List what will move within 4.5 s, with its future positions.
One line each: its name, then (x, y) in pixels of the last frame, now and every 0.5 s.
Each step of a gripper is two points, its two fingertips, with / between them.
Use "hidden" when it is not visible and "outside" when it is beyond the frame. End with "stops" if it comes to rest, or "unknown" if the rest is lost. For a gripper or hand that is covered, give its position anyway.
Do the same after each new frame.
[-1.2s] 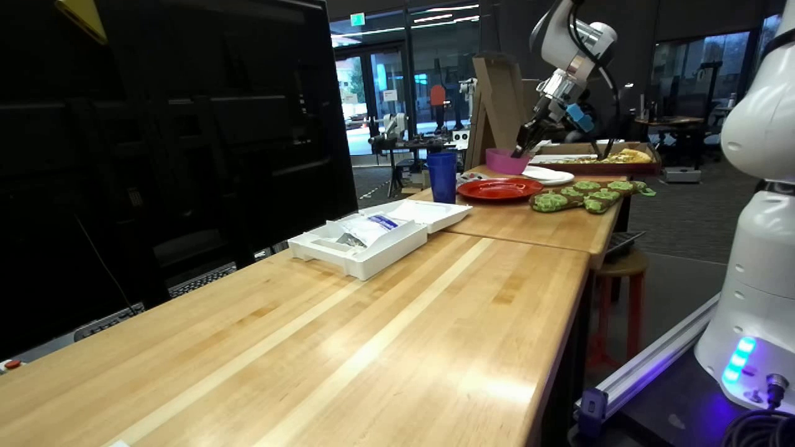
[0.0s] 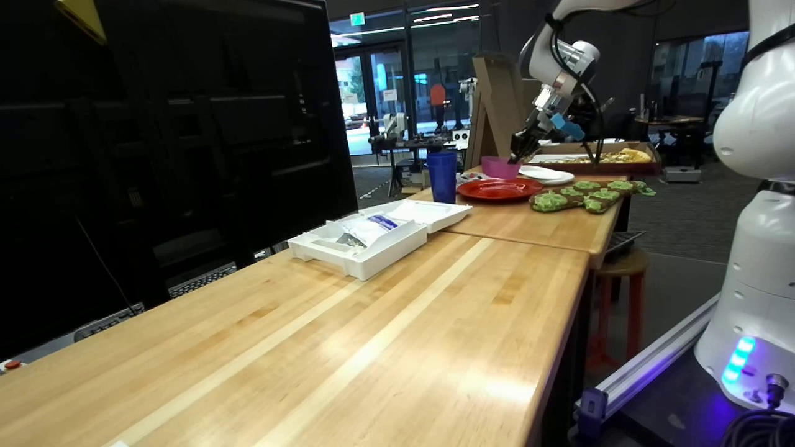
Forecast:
pink bowl: (501, 168) (500, 173) (500, 178) (499, 186) stops
gripper: (510, 167)/(510, 167) (512, 171)/(511, 171) (510, 178)/(509, 178) (511, 182)/(508, 181) (515, 178)/(504, 175) (521, 170)/(507, 164) (518, 176)/(509, 170) (522, 186)/(518, 185) (521, 192)/(521, 195) (521, 193)/(521, 196)

